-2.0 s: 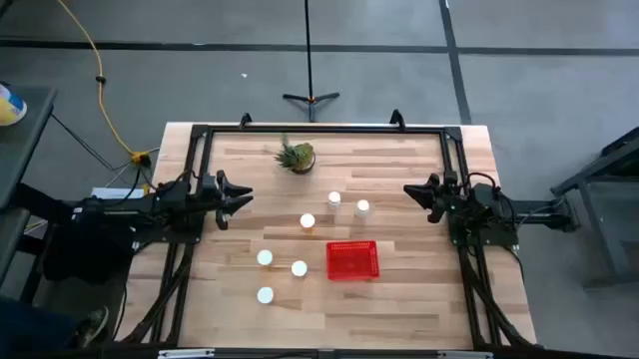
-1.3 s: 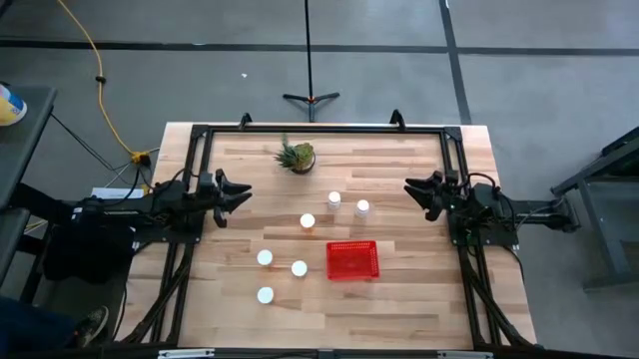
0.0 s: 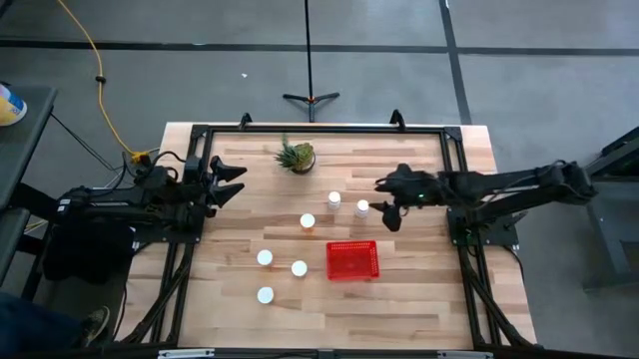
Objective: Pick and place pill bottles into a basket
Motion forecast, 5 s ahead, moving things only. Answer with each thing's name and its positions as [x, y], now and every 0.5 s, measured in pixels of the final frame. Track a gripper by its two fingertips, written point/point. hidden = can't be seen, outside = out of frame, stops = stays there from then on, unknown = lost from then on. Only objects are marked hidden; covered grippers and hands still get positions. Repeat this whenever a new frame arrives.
robot's left gripper: [247, 170]/[244, 186] [253, 172]/[252, 188] [257, 173]/[257, 189] stops
robot's right gripper: [369, 205]/[374, 191] [360, 207]/[365, 194] [359, 211]/[363, 197] [358, 215]/[362, 202] [358, 212]/[362, 200] [357, 209]/[361, 201] [358, 208]/[361, 201] [358, 210]/[361, 201] stops

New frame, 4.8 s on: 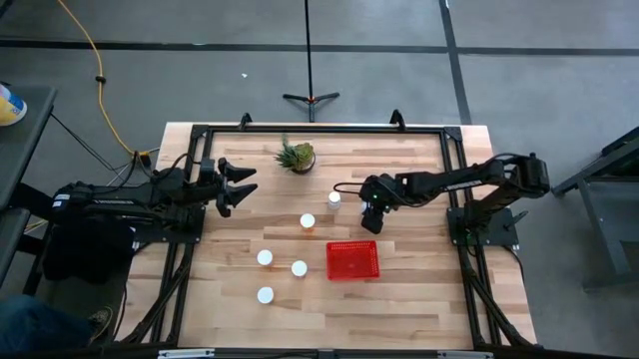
white pill bottle: [365, 208] [366, 213] [362, 222] [360, 224] [362, 231] [364, 243] [364, 252] stops
robot's right gripper: [363, 213]/[366, 204] [360, 219]/[363, 210] [358, 230]/[360, 220] [357, 231]/[359, 221] [358, 238]/[360, 227] [360, 242]/[361, 232] [363, 258]/[363, 248] [361, 256]/[361, 245] [361, 259]/[361, 247] [361, 260]/[361, 248] [361, 266]/[362, 249]

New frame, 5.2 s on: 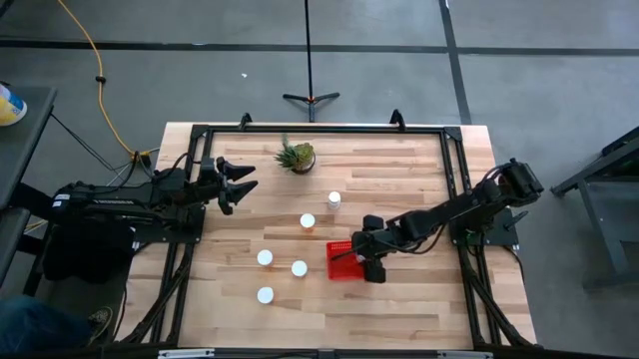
white pill bottle: [334, 200] [334, 200] [334, 200] [334, 200] [334, 200] [334, 200] [334, 200] [334, 200] [333, 200] [335, 207] [339, 245]
robot's right gripper: [358, 265]/[358, 247] [347, 254]/[349, 236] [329, 204]/[338, 190] [328, 197]/[336, 184] [330, 207]/[330, 190] [331, 204]/[332, 189] [333, 209]/[332, 194] [331, 210]/[332, 195] [331, 208]/[332, 198] [333, 214]/[334, 204] [339, 250]/[339, 239]

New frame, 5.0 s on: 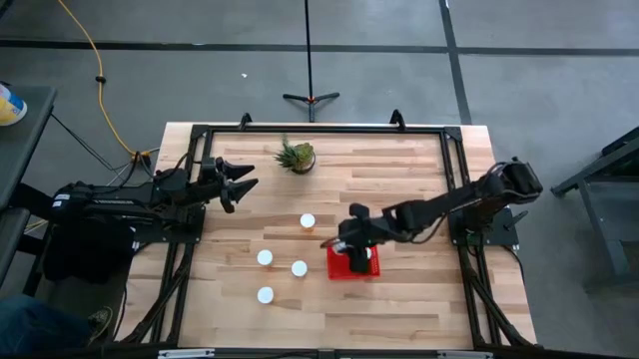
white pill bottle: [339, 245] [344, 252] [347, 256] [347, 255] [347, 255] [348, 257] [348, 257] hidden [348, 257] stops
robot's left gripper: [255, 167]/[258, 180] [255, 167]/[258, 180] [255, 167]/[258, 180] [255, 167]/[258, 180] [255, 167]/[258, 180] [255, 167]/[258, 181] [255, 167]/[258, 181] [255, 167]/[258, 181] [269, 176]/[271, 192] [294, 179]/[297, 198] [310, 179]/[314, 200]
robot's right gripper: [339, 250]/[339, 239] [347, 256]/[347, 245] [346, 260]/[346, 248] [346, 259]/[346, 246] [346, 260]/[346, 245] [347, 264]/[346, 249] [345, 259]/[345, 244] [321, 237]/[323, 223] [345, 190]/[347, 181] [377, 179]/[380, 172] [379, 183]/[382, 176]

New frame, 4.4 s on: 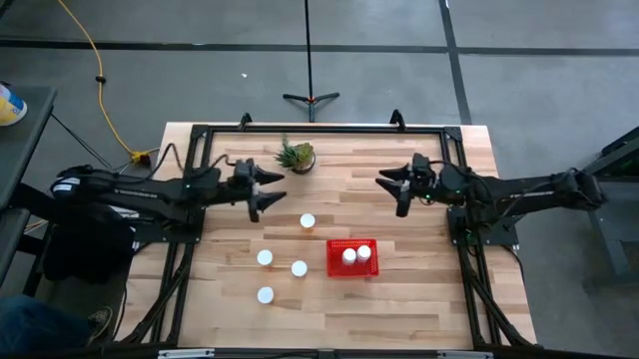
robot's left gripper: [286, 177]/[288, 195] [309, 181]/[314, 201] [311, 171]/[317, 191] [314, 195]/[312, 217] [315, 210]/[311, 229] [313, 206]/[309, 229] [311, 210]/[307, 233] [312, 212]/[307, 234] stops

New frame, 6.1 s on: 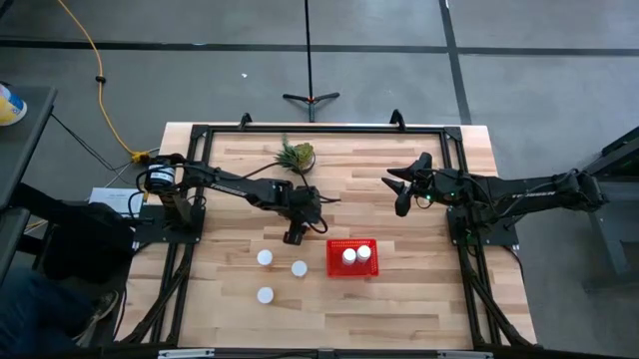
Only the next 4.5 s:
orange pill bottle with white cap: [308, 222] hidden hidden [334, 241] [335, 243] [336, 246] stops
robot's left gripper: [313, 216]/[309, 231] [325, 211]/[323, 225] [337, 222]/[334, 238] [341, 234]/[338, 249] [343, 238]/[340, 253] [342, 240]/[338, 255] [341, 240]/[336, 255] [340, 244]/[335, 258] [341, 241]/[335, 259] [343, 223]/[338, 244]

